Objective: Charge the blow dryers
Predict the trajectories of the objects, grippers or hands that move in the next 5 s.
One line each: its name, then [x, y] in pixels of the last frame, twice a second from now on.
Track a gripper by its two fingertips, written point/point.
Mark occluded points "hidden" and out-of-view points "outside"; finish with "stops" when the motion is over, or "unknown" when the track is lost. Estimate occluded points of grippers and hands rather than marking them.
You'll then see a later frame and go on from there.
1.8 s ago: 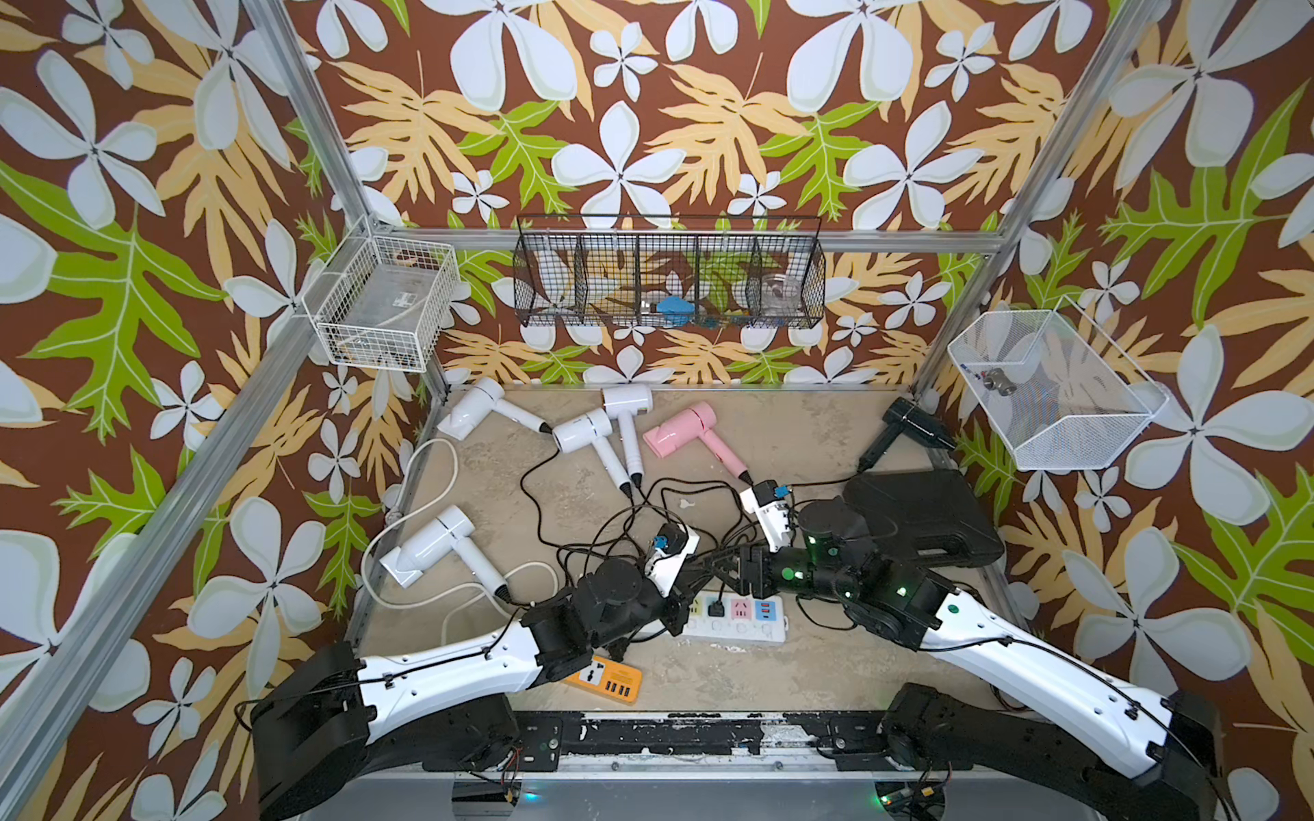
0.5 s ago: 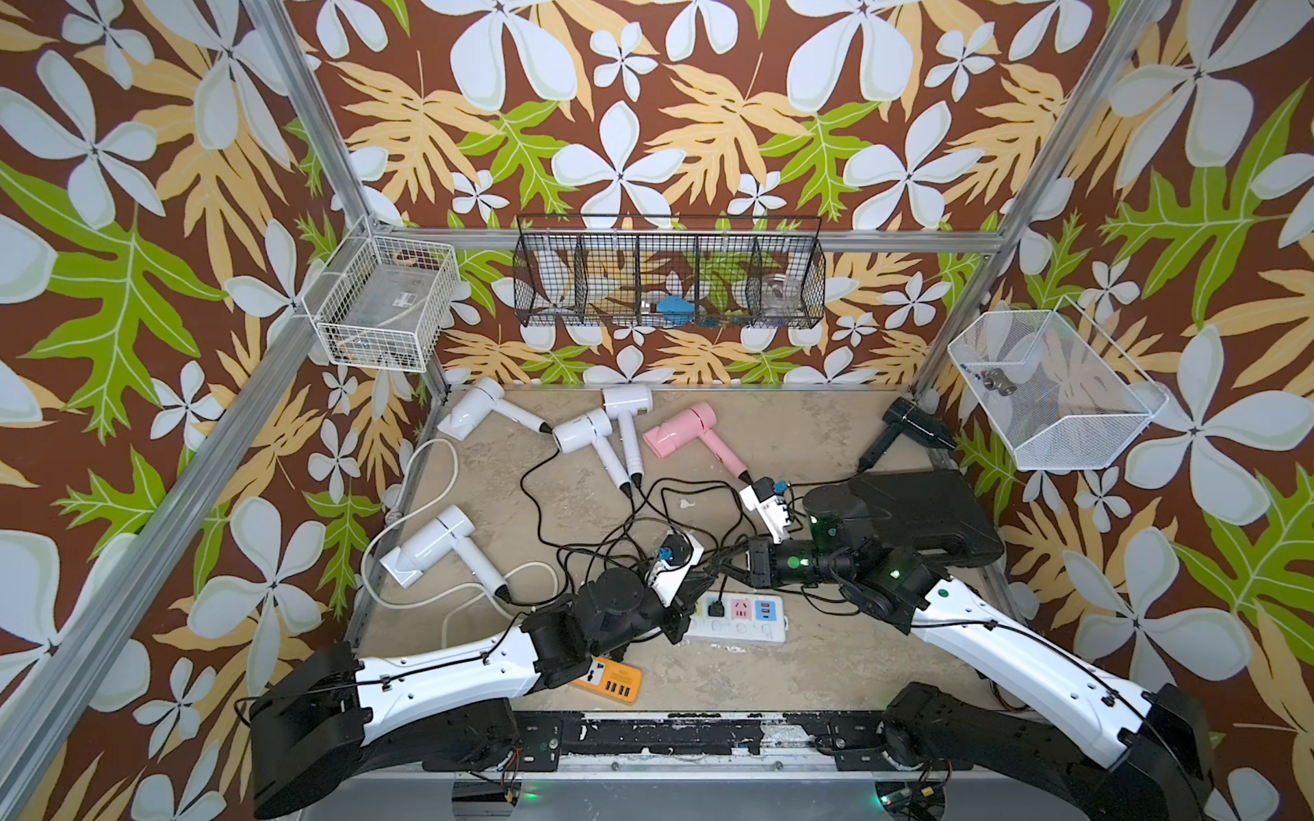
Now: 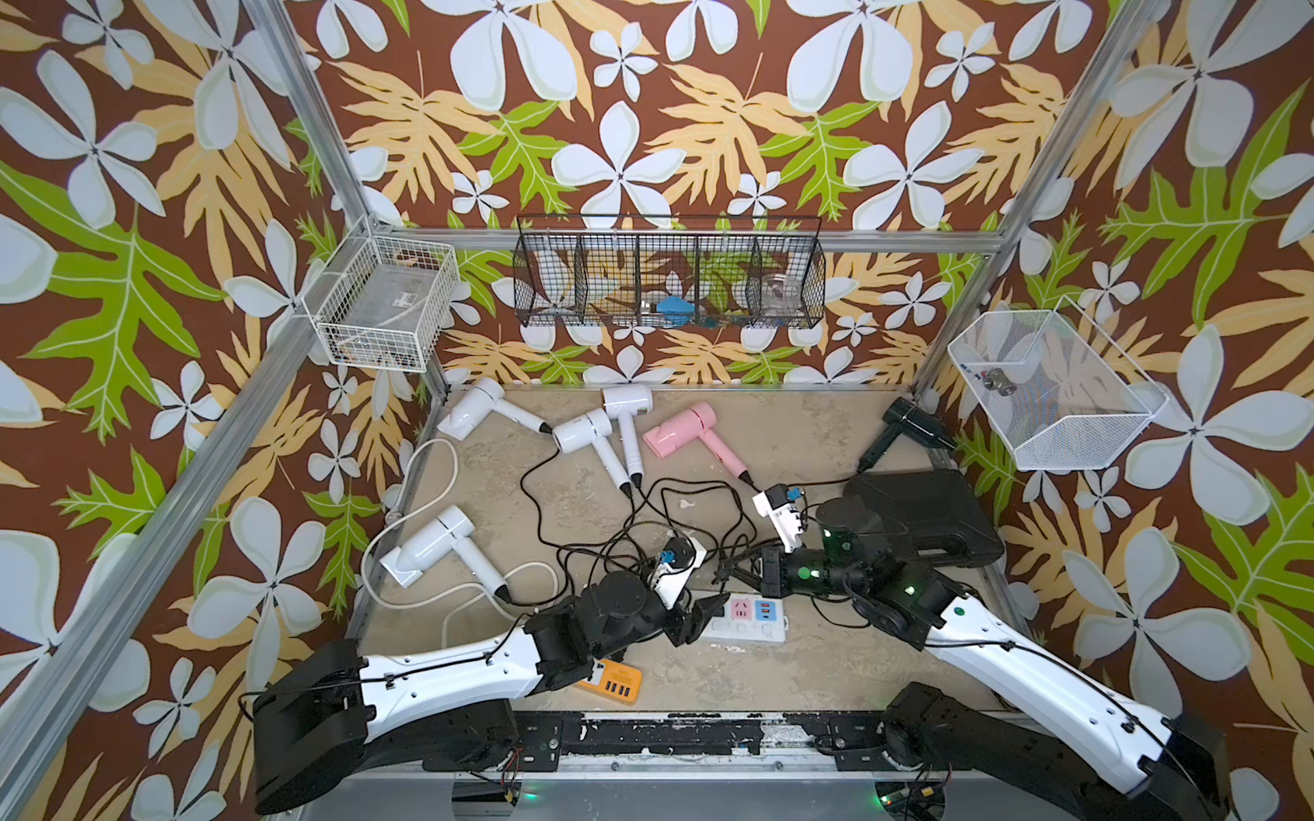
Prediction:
black plug of dark dryer: [747, 566] [759, 586] [758, 603] [749, 610] stops
robot's left gripper: [701, 564]/[728, 596] [673, 545]/[719, 583] [646, 530]/[697, 551] [637, 530]/[687, 545] stops
robot's right gripper: [723, 566]/[726, 566] [759, 579]/[763, 578] [760, 597]/[765, 596] [748, 606]/[753, 606] stops

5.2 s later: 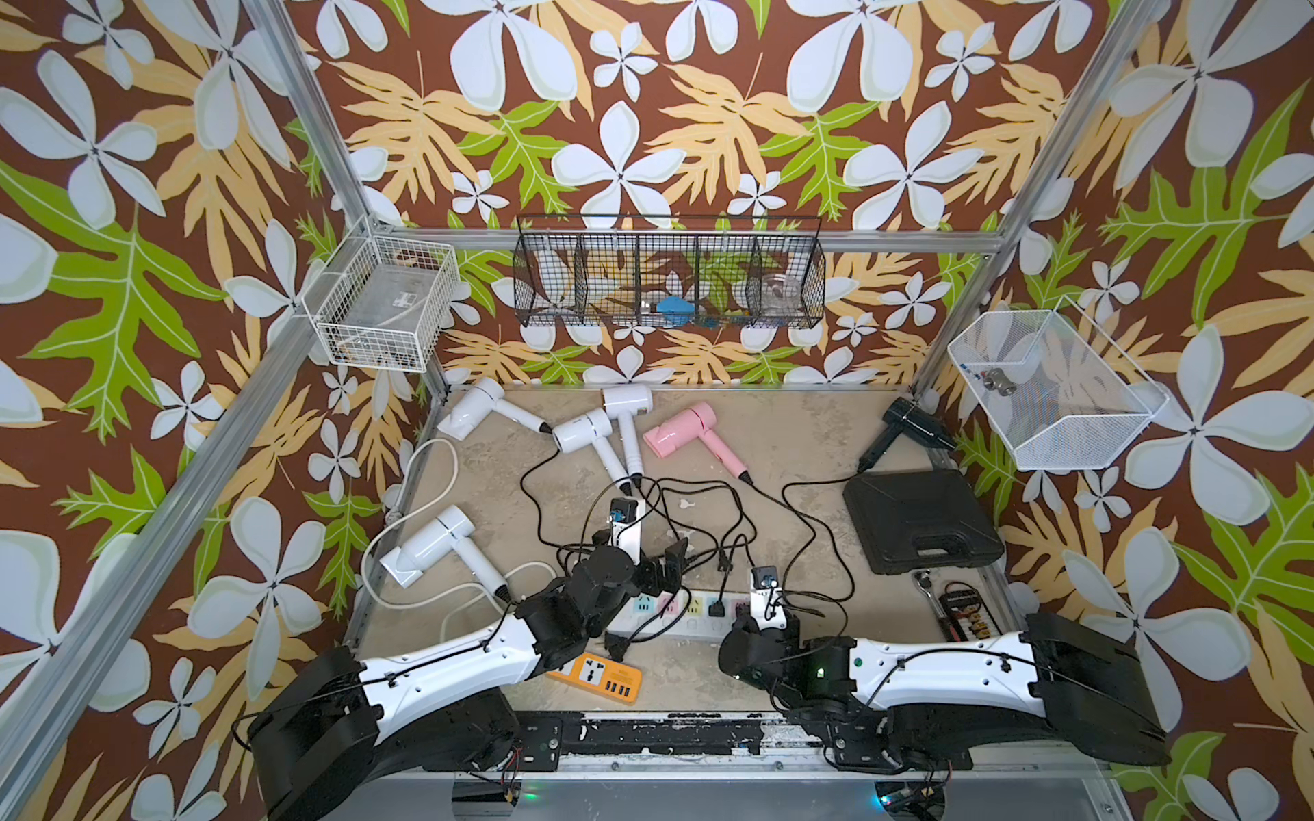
robot's left gripper: [635, 527]/[686, 541] [633, 526]/[684, 539] [632, 527]/[684, 540] [632, 527]/[683, 540] [632, 527]/[684, 540] [631, 530]/[681, 545] [614, 530]/[660, 548] [625, 525]/[676, 537] [629, 528]/[679, 536] [612, 529]/[660, 530] [609, 528]/[656, 528]
robot's right gripper: [743, 613]/[749, 612] [740, 613]/[746, 612] [741, 613]/[747, 612] [759, 608]/[765, 608] [758, 622]/[782, 617] [746, 602]/[792, 590] [758, 584]/[810, 572] [749, 537]/[801, 532] [719, 511]/[759, 507] [707, 517]/[736, 520] [711, 534]/[729, 536]

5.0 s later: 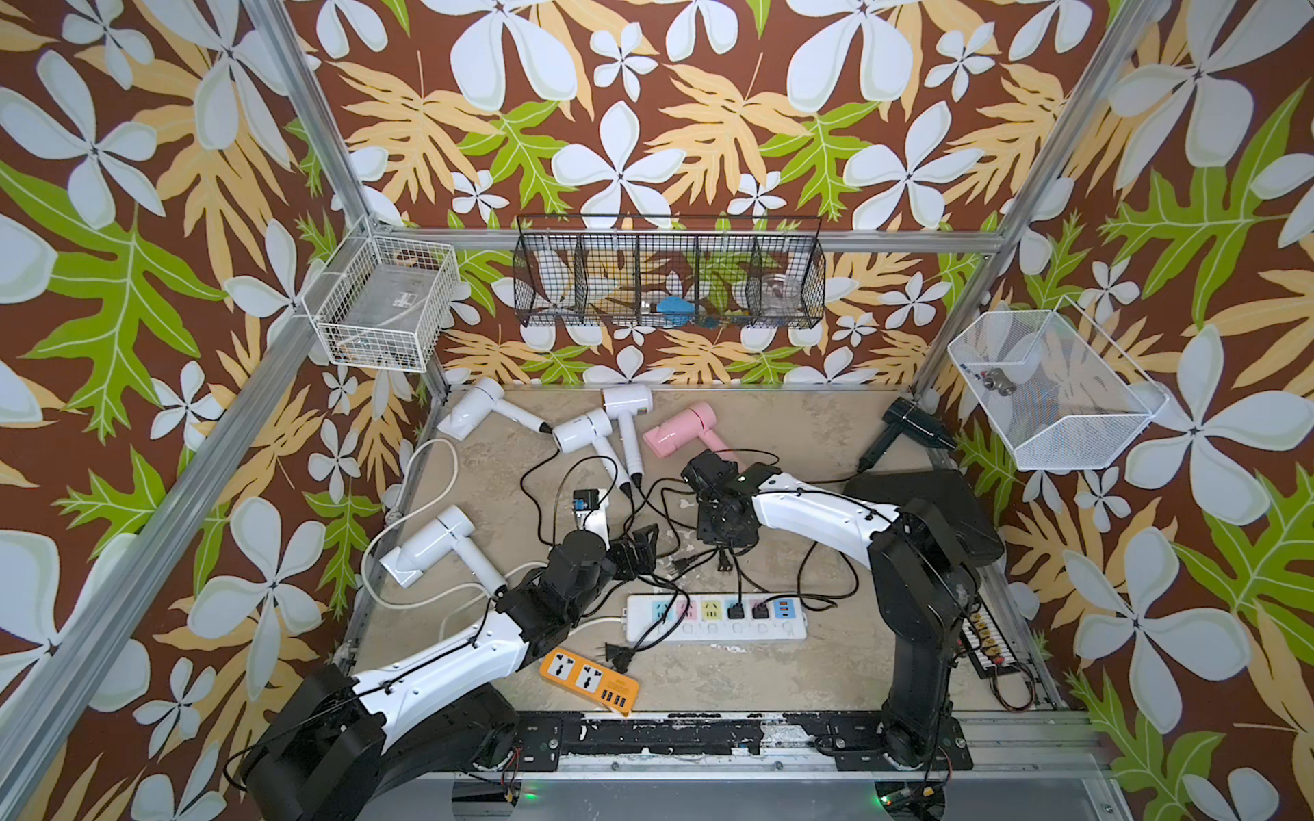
black plug of pink dryer: [723, 560] [723, 560] [724, 560] [729, 560] [712, 533] [697, 522] [684, 515] [684, 536] [682, 547] [673, 553] [673, 554]
robot's left gripper: [609, 528]/[656, 528] [610, 528]/[657, 528] [609, 528]/[657, 528] [610, 528]/[657, 528] [610, 527]/[657, 528] [616, 530]/[663, 533] [625, 533]/[671, 536] [636, 536]/[669, 540] [664, 542]/[666, 542] [659, 538]/[662, 539] [639, 530]/[643, 530]
robot's right gripper: [712, 534]/[729, 536] [718, 529]/[737, 531] [719, 539]/[734, 541] [721, 538]/[724, 538] [707, 507]/[709, 508] [686, 495]/[688, 495] [675, 487]/[676, 487] [675, 508]/[676, 509] [671, 517]/[682, 520] [680, 501]/[710, 503] [685, 520]/[711, 521]

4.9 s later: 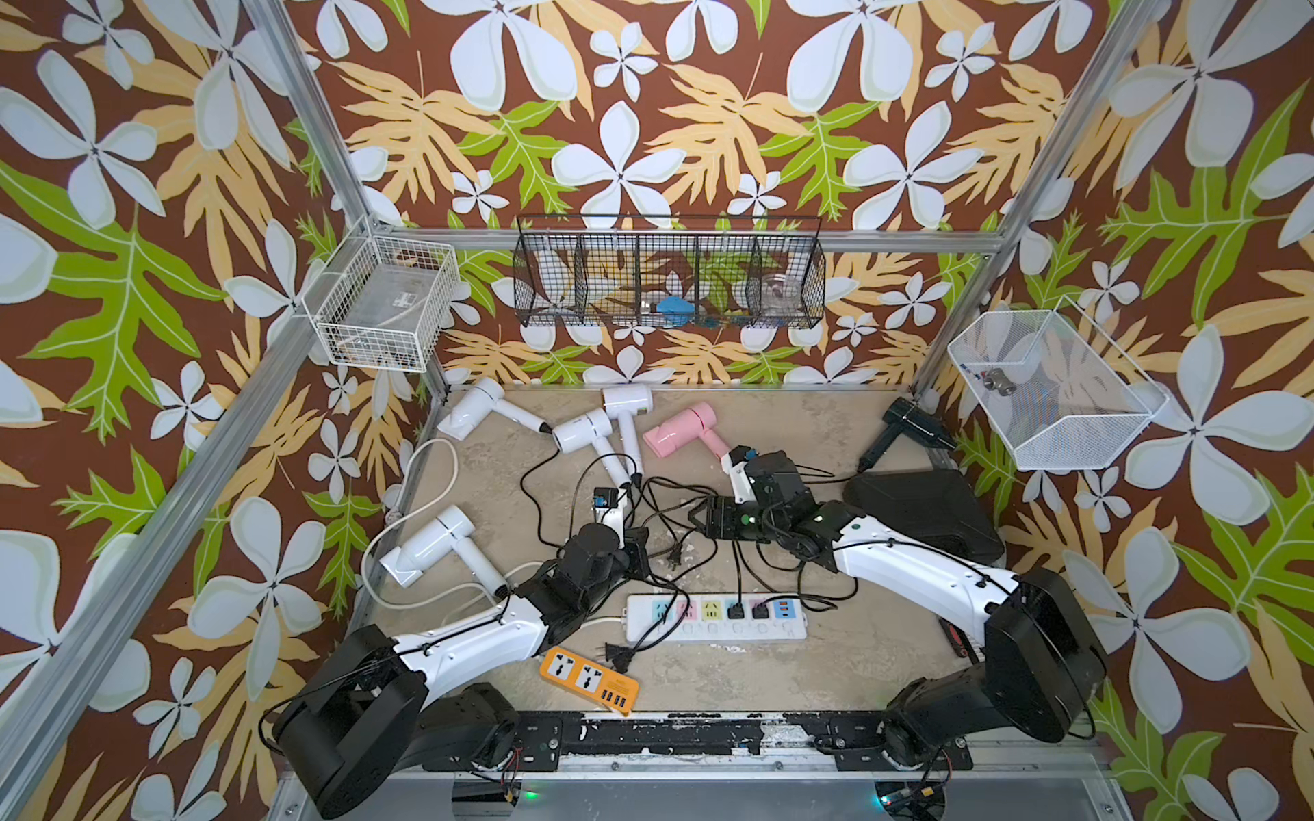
black plug of pink dryer: [673, 554] [673, 554] [672, 554] [671, 554] [671, 554] [670, 554] [668, 553] [667, 542] [685, 547] [698, 539] [704, 511]
robot's left gripper: [643, 531]/[647, 531] [621, 529]/[625, 529] [613, 533]/[616, 532] [613, 533]/[617, 532] [613, 532]/[617, 532] [614, 532]/[617, 532] [614, 533]/[617, 532] [613, 535]/[617, 534] [609, 535]/[613, 534] [608, 536]/[611, 535] [596, 536]/[622, 529]
robot's right gripper: [688, 516]/[715, 518] [677, 534]/[700, 534] [678, 539]/[697, 540] [673, 546]/[685, 549] [675, 543]/[684, 545] [678, 543]/[688, 545] [670, 538]/[683, 540] [670, 528]/[678, 529] [685, 535]/[687, 535] [691, 517]/[693, 517] [695, 485]/[697, 485]

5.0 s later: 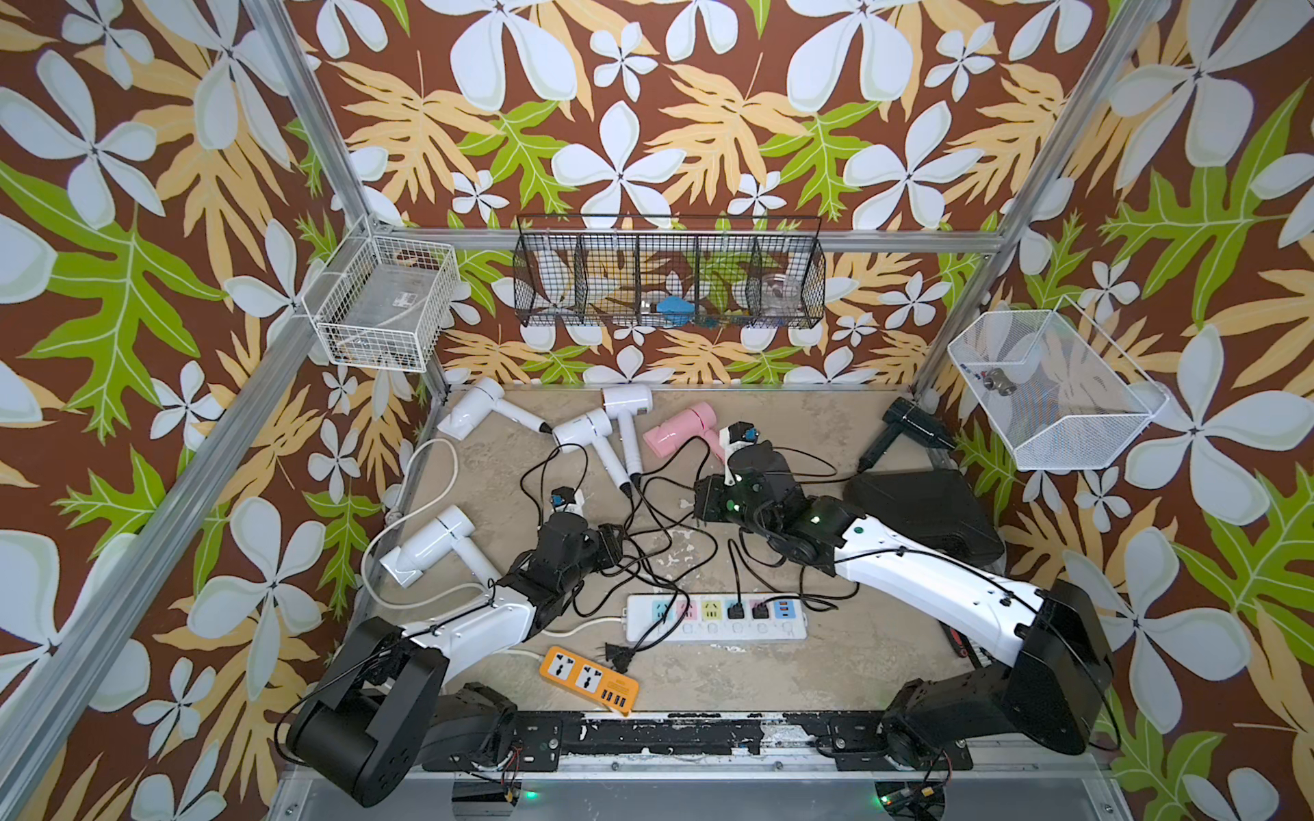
black plug of pink dryer: [704, 511] [712, 505] [704, 511] [685, 523] [673, 534] [671, 534] [690, 511] [695, 528] [704, 533] [704, 539] [711, 548]
robot's left gripper: [596, 536]/[622, 529] [601, 534]/[636, 531] [651, 536]/[676, 551] [670, 541]/[686, 550] [674, 544]/[683, 549] [677, 546]/[679, 547] [677, 543]/[679, 545] [693, 555]/[696, 557] [701, 562]/[704, 565] stops
robot's right gripper: [695, 485]/[697, 485] [708, 480]/[709, 480] [700, 493]/[701, 494] [677, 500]/[678, 500] [667, 509]/[668, 509] [667, 508]/[668, 508] [688, 498]/[724, 494] [687, 529]/[718, 519] [698, 543]/[717, 538] [698, 553]/[710, 550] [704, 560]/[707, 559]

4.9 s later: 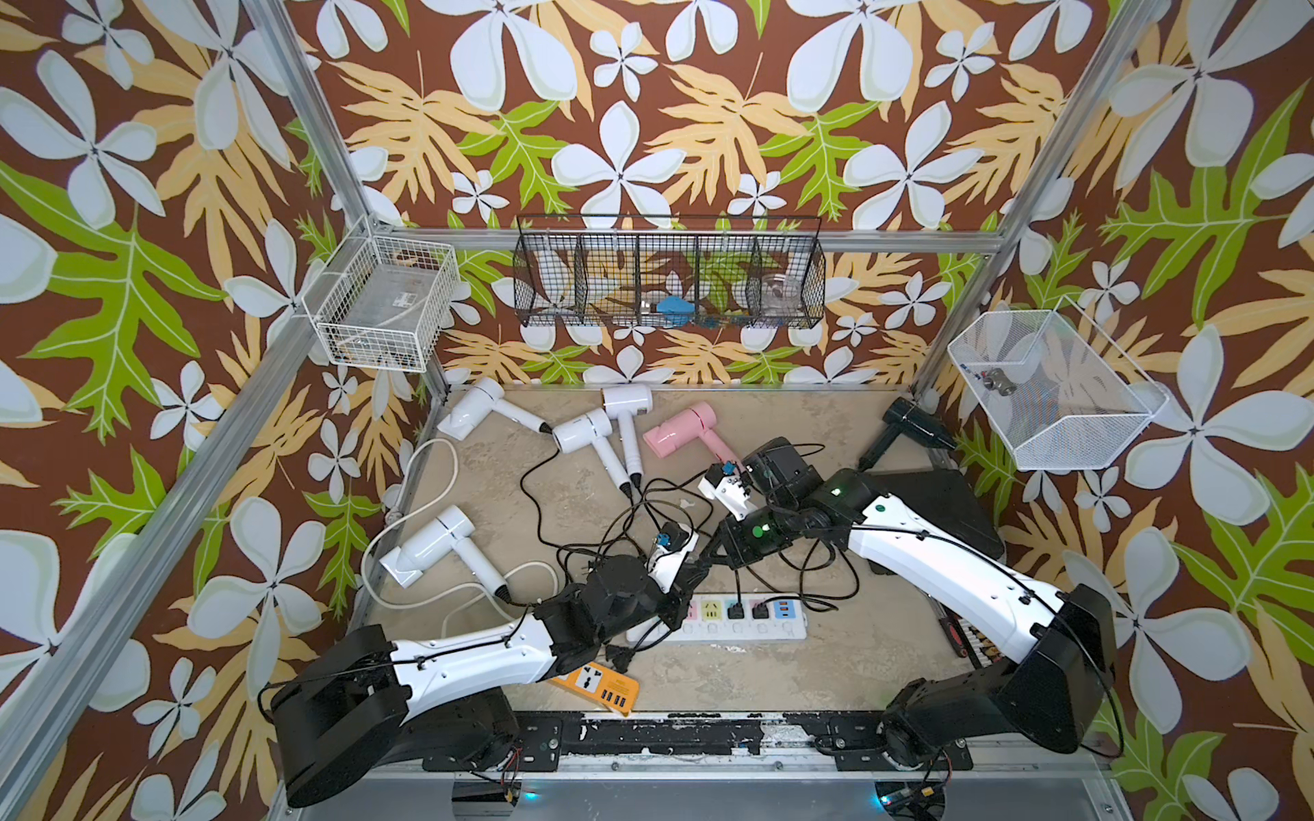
black plug of pink dryer: [710, 546] [712, 554] [724, 553] [727, 548] [719, 552] [701, 566] [680, 583] hidden hidden hidden hidden
robot's left gripper: [703, 567]/[707, 570] [706, 561]/[711, 566] [690, 551]/[715, 572] [661, 536]/[702, 560] [614, 526]/[663, 533] [593, 532]/[641, 530] [583, 531]/[632, 526] [572, 534]/[619, 524] stops
robot's right gripper: [704, 560]/[705, 559] [711, 554]/[715, 552] [727, 549]/[732, 547] [729, 543]/[734, 541] [721, 550]/[727, 549] [700, 557]/[706, 557] [680, 581]/[686, 580] [684, 610]/[692, 609] [709, 608]/[716, 607] stops

